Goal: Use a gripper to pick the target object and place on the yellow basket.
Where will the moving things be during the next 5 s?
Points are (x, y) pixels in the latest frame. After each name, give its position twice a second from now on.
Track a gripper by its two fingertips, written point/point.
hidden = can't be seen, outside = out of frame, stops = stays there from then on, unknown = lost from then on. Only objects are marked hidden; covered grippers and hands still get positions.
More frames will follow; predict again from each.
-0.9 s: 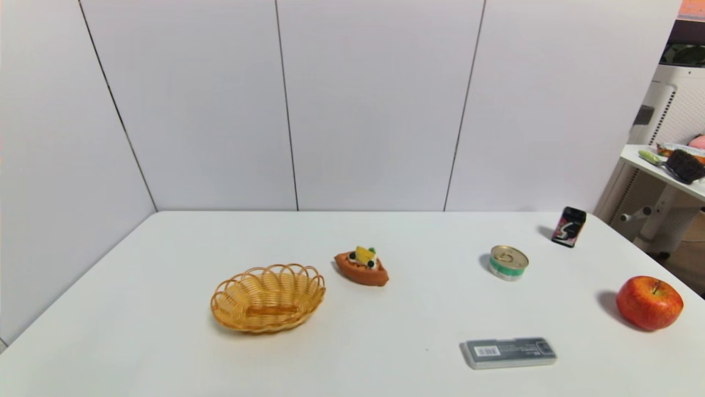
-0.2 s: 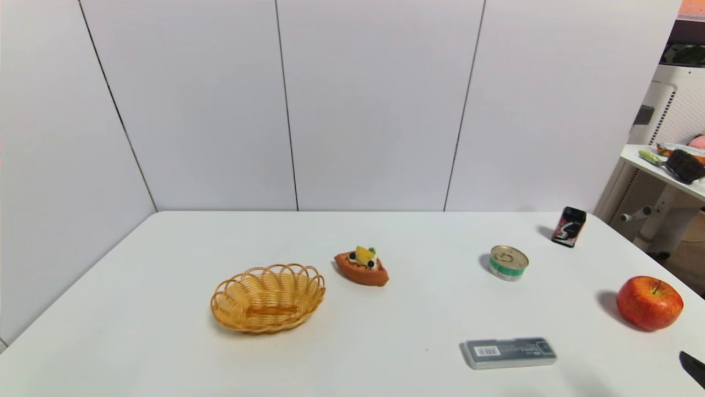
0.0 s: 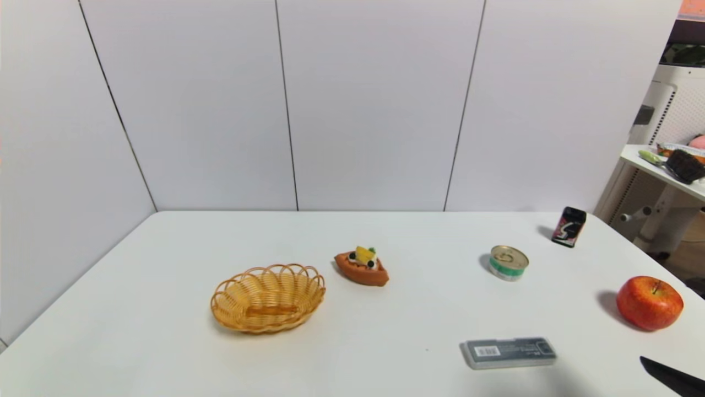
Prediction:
gray plastic case: (509, 352) (509, 352) (509, 352) (509, 352) (509, 352) (509, 352) (508, 351) (483, 330) (430, 285) (374, 242) (289, 245)
black gripper: (689, 396)/(640, 356) (622, 377)/(588, 312) (575, 371)/(550, 293) (556, 387)/(531, 311) (541, 390)/(516, 317) (532, 382)/(509, 313) (525, 373)/(507, 320) (495, 346)/(485, 310) (440, 302)/(437, 271) (381, 261)/(385, 234) (294, 262)/(301, 236)

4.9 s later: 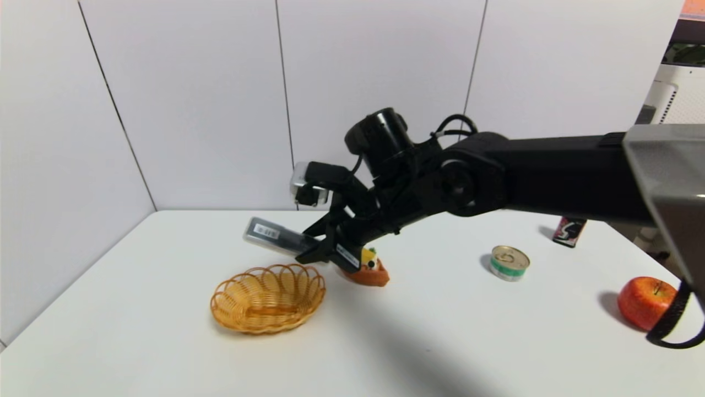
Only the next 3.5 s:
gray plastic case: (290, 239) (281, 286) (278, 294) (275, 299) stops
black gripper: (295, 259)/(302, 233) (288, 284)/(294, 256) (427, 323)/(425, 296) (576, 363)/(565, 336) (704, 396)/(687, 371) outside outside outside

